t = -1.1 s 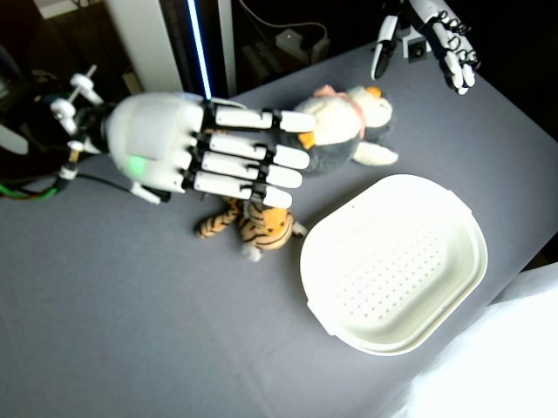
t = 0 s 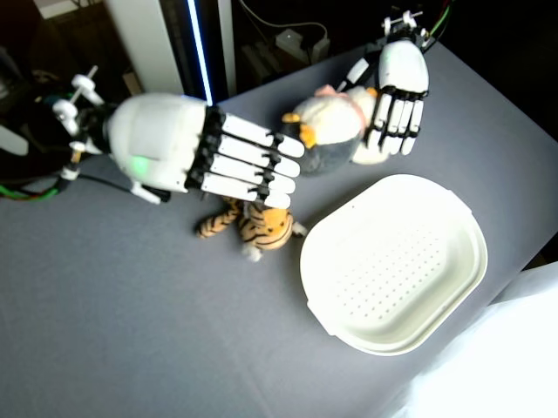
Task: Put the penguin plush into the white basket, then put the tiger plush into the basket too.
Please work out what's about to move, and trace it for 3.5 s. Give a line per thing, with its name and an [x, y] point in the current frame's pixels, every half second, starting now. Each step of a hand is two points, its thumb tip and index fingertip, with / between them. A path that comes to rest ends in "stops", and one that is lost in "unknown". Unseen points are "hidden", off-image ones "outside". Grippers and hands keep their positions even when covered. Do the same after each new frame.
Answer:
penguin plush: [338, 129] [388, 156] [439, 183] [446, 193] stops
tiger plush: [244, 200] [244, 200] [244, 200] [244, 200] [242, 203] [245, 204] [287, 194] [362, 278]
left robot hand: [228, 137]/[303, 150] [226, 141]/[300, 155] [224, 145]/[297, 159] [228, 106]/[299, 99] [227, 150]/[276, 144] [237, 161]/[266, 155] [281, 124]/[315, 103] [371, 205]/[398, 186]
right robot hand: [337, 91]/[371, 149] [388, 111]/[432, 159] [439, 132]/[493, 170] [424, 153]/[507, 179] [395, 124]/[473, 129] [396, 123]/[474, 125] [391, 118]/[469, 118] [386, 114]/[466, 113]

